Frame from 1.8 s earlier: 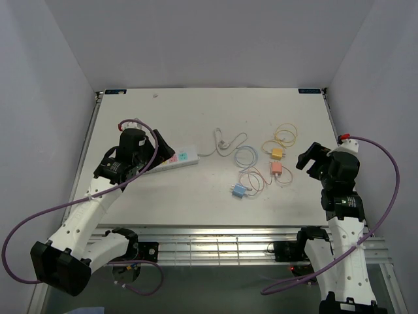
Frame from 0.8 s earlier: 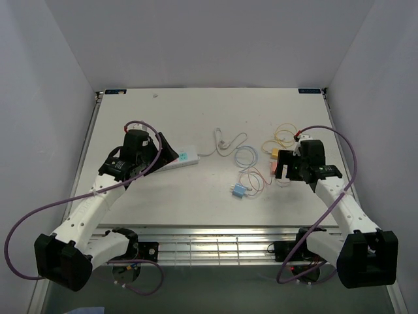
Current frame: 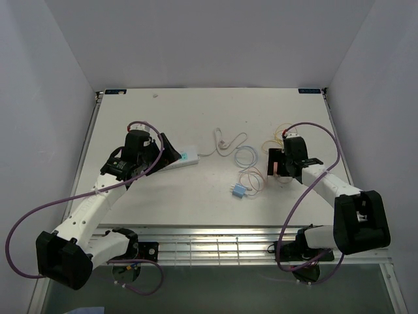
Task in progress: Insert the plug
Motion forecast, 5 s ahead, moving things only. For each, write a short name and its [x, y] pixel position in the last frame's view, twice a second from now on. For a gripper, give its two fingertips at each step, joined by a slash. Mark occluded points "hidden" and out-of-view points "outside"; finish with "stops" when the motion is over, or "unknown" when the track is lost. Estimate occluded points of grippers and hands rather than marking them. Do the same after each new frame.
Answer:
pink charger plug: [276, 168] [276, 168] hidden hidden [266, 145] [258, 149] [249, 155] [246, 157] [246, 158] [244, 162] [241, 164]
robot's left gripper: [162, 165]/[180, 156] [163, 166]/[180, 157] [163, 167]/[180, 157] [166, 166]/[183, 158] [188, 165]/[203, 160] [224, 160]/[234, 165] [235, 153]/[242, 159] [241, 153]/[248, 162] [245, 155]/[249, 160] [243, 158]/[248, 163] [238, 163]/[244, 172]
robot's right gripper: [270, 170]/[290, 171] [268, 174]/[288, 175] [270, 172]/[284, 173] [273, 169]/[284, 170] [274, 156]/[285, 156] [247, 159]/[250, 156] [247, 164]/[246, 159] [244, 165]/[243, 160] [243, 165]/[243, 160] [240, 175]/[243, 164] [245, 171]/[253, 156]

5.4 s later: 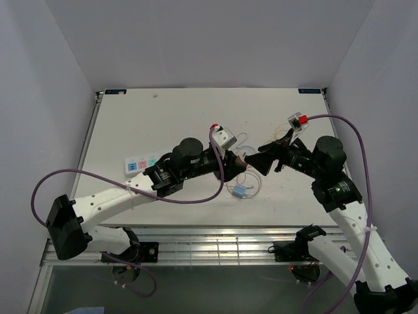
robot's left gripper: [239, 159]/[246, 168] [239, 158]/[246, 168] [240, 160]/[246, 170] [234, 153]/[247, 173] [229, 158]/[240, 182] [235, 160]/[243, 185] [239, 155]/[248, 177] [241, 157]/[248, 179] stops
robot's right gripper: [245, 157]/[258, 148] [242, 156]/[255, 151] [238, 159]/[243, 158] [240, 159]/[245, 158] [239, 159]/[239, 160] [240, 157]/[240, 158] [241, 156]/[240, 158] [242, 158]/[240, 160] [244, 156]/[242, 158] stops

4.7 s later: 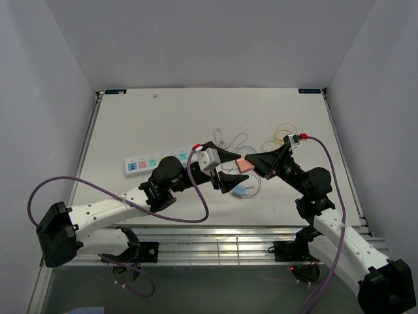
pink charger plug: [245, 165] [245, 163] [239, 161] hidden [140, 156] [136, 156] [140, 159] stops
robot's left gripper: [242, 156]/[249, 176] [244, 159]/[249, 172] [237, 163]/[244, 175] [213, 151]/[225, 154] [144, 156]/[155, 151] [133, 160]/[144, 155] [136, 163]/[147, 158] stops
robot's right gripper: [245, 155]/[243, 157] [246, 154]/[243, 157] [241, 159]/[239, 161] [244, 140]/[253, 143] [257, 148]/[275, 150] [246, 156]/[264, 154] [207, 153]/[221, 141] [198, 158]/[207, 142] [195, 162]/[192, 143] [195, 165]/[190, 148] [191, 163]/[187, 146]

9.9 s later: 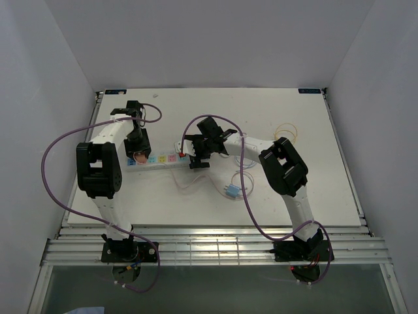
blue charger plug: [233, 191] [233, 191] [233, 191] [233, 191] [233, 191] [233, 191] [233, 191] [233, 191] hidden hidden [227, 164]
robot's left gripper: [137, 160]/[148, 158] [136, 156]/[150, 152] [134, 152]/[154, 147] [123, 122]/[144, 113] [144, 136]/[164, 128] [169, 159]/[189, 155] [169, 162]/[189, 158] [170, 162]/[190, 159] [170, 163]/[189, 159] [171, 163]/[191, 159] [193, 160]/[207, 162]
robot's right gripper: [194, 167]/[190, 148] [195, 167]/[191, 148] [196, 168]/[192, 148] [194, 156]/[192, 135] [223, 151]/[241, 137] [222, 196]/[233, 178] [226, 197]/[239, 180] [227, 199]/[238, 182] [227, 193]/[233, 185] [226, 186]/[232, 178] [224, 164]/[231, 155]

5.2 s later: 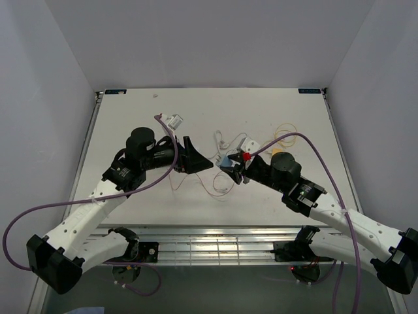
blue charger plug: [226, 163] [223, 164] [222, 168] [224, 164] [223, 151] [221, 151] [220, 152] [219, 151] [218, 151] [213, 149] [201, 137]
robot's left gripper: [202, 161]/[213, 164] [217, 165]/[225, 167] [220, 166]/[226, 167] [221, 164]/[226, 166] [222, 144]/[226, 146] [220, 146]/[222, 150] [220, 148]/[222, 151] [219, 149]/[221, 152] [219, 148]/[223, 155] [211, 147]/[222, 153] [162, 146]/[182, 138]
robot's right gripper: [220, 166]/[227, 156] [218, 170]/[223, 159] [217, 172]/[221, 160] [216, 174]/[227, 153] [223, 177]/[232, 163] [222, 163]/[228, 148] [219, 160]/[223, 147] [219, 157]/[220, 150] [219, 159]/[220, 151] [217, 156]/[220, 149] [208, 142]/[211, 134]

